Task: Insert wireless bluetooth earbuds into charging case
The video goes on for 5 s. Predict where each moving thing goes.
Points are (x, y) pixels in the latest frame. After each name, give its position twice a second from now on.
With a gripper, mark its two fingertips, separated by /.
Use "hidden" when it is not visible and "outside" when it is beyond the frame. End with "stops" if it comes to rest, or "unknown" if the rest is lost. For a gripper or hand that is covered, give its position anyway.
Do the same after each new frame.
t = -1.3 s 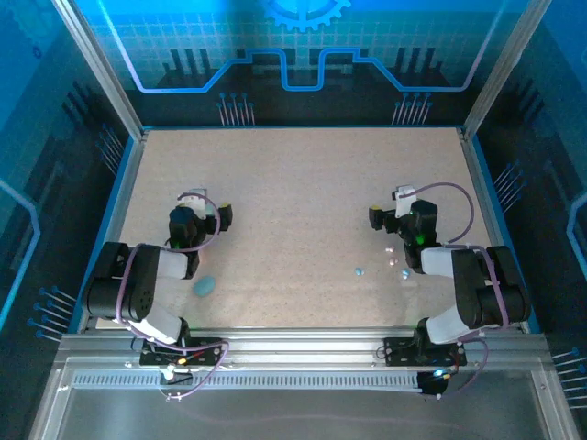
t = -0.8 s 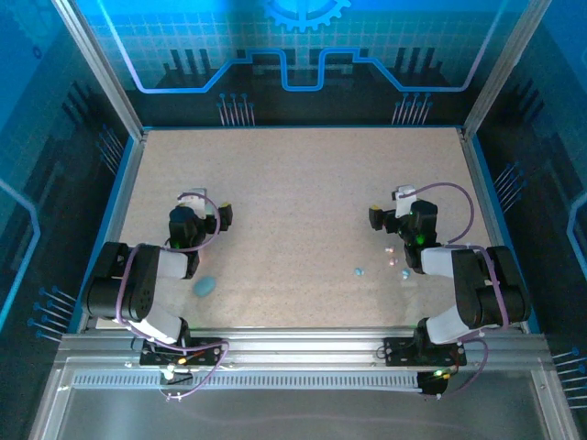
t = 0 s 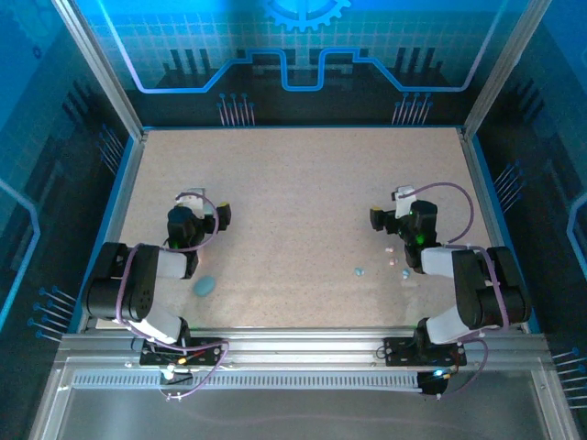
mint green charging case: (204, 211) (204, 211) (204, 211) (204, 211) (207, 211) (240, 212) (296, 228) (305, 239) stops
robot's left gripper: (191, 203)/(222, 203) (174, 182)/(205, 174) (177, 209)/(206, 201) (183, 209)/(209, 204) (195, 212)/(216, 211) (226, 210)/(245, 212) (290, 230)/(308, 236) (292, 236)/(314, 244) (286, 221)/(314, 228) (260, 206)/(291, 208) (248, 199)/(279, 199)
robot's right gripper: (377, 206)/(405, 203) (381, 174)/(411, 181) (374, 195)/(402, 202) (375, 199)/(403, 207) (374, 203)/(402, 212) (374, 203)/(403, 212) (375, 209)/(404, 218) (374, 214)/(400, 222) (343, 226)/(361, 222) (311, 246)/(325, 232) (300, 245)/(309, 231)

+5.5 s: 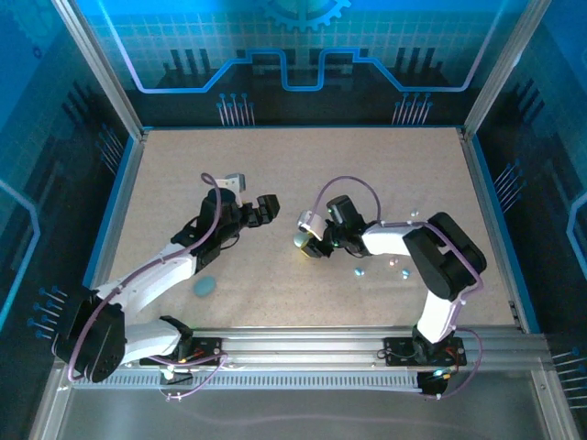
mint green charging case: (303, 239) (306, 202) (314, 194) (318, 189) (320, 187) (322, 182) (323, 179) (321, 180) (319, 186) (317, 190) (316, 193)
robot's left gripper: (244, 202)/(272, 199) (283, 180)/(300, 181) (302, 188)/(313, 188) (311, 188)/(317, 188) (315, 182)/(319, 181) (317, 180)/(321, 178) (317, 178)/(321, 176) (302, 177)/(313, 188) (306, 186)/(313, 208) (313, 188)/(318, 209) (314, 188)/(318, 206)
robot's right gripper: (301, 245)/(306, 236) (305, 208)/(311, 196) (310, 199)/(316, 187) (312, 195)/(320, 182) (327, 197)/(340, 179) (324, 191)/(334, 175) (324, 187)/(331, 175) (326, 186)/(329, 175) (325, 196)/(325, 185) (324, 197)/(325, 185) (322, 200)/(322, 188)

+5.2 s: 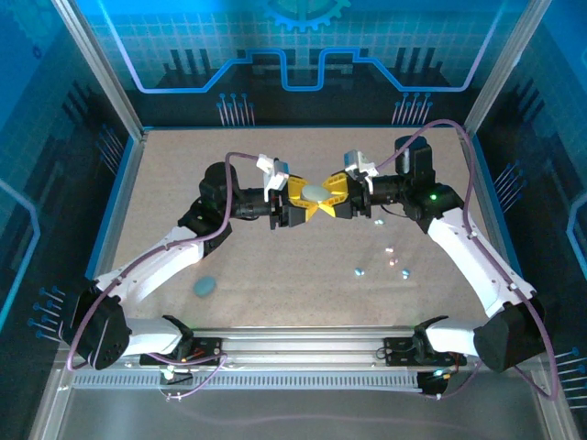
robot's right gripper: (322, 201)/(322, 189) (322, 201)/(322, 189) (322, 201)/(322, 189) (322, 201)/(322, 189) (322, 202)/(322, 187) (325, 186)/(330, 171) (321, 187)/(323, 178) (321, 184)/(322, 181) (322, 184)/(322, 181) (321, 188)/(323, 178) (325, 184)/(329, 172)

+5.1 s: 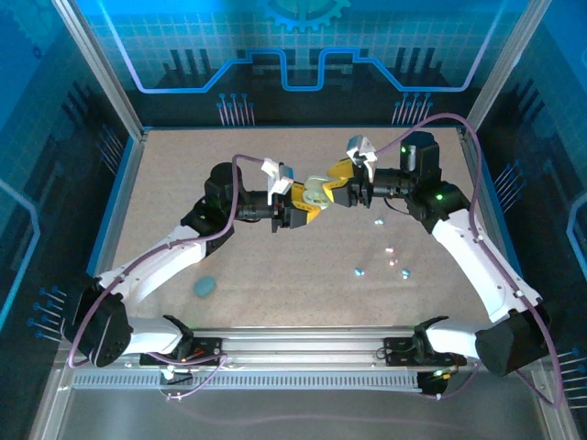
mint green earbud: (379, 222) (379, 222) (379, 222) (379, 222) (378, 221) (377, 221) (376, 220) (370, 225) (362, 232) stops
robot's right gripper: (324, 184)/(329, 172) (370, 159)/(384, 148) (386, 193)/(394, 200) (376, 216)/(385, 224) (373, 217)/(382, 224) (373, 212)/(381, 218) (371, 215)/(378, 217) (367, 221)/(371, 221) (352, 231)/(359, 231) stops

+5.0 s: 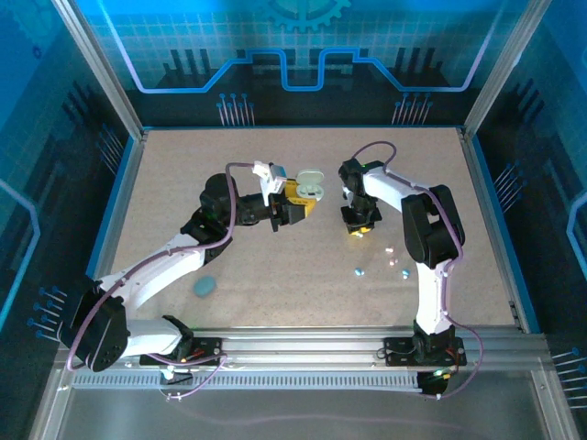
mint green earbud: (359, 234) (358, 227) (354, 209) (350, 193) (345, 181) (330, 184) (323, 183) (319, 182) (317, 181) (316, 182) (313, 185)
robot's right gripper: (353, 232)/(360, 231) (352, 232)/(357, 231) (350, 200)/(355, 201) (349, 181)/(353, 182) (343, 172)/(347, 173) (327, 174)/(330, 175) (317, 176)/(319, 176) (316, 172)/(317, 174) (316, 172)/(317, 175) (316, 171)/(318, 173) (310, 178)/(312, 180)

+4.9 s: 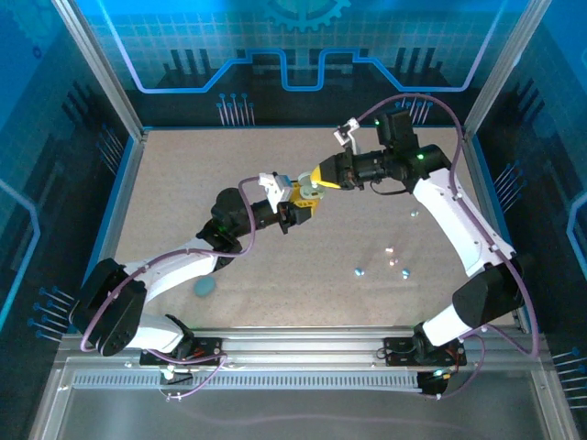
robot's right gripper: (312, 176)/(314, 178) (305, 181)/(308, 183) (303, 183)/(307, 184) (303, 184)/(308, 185) (303, 184)/(308, 185) (305, 180)/(314, 182) (376, 164)/(388, 168) (407, 206)/(418, 214) (412, 198)/(424, 204) (405, 201)/(416, 207) (404, 212)/(414, 218)

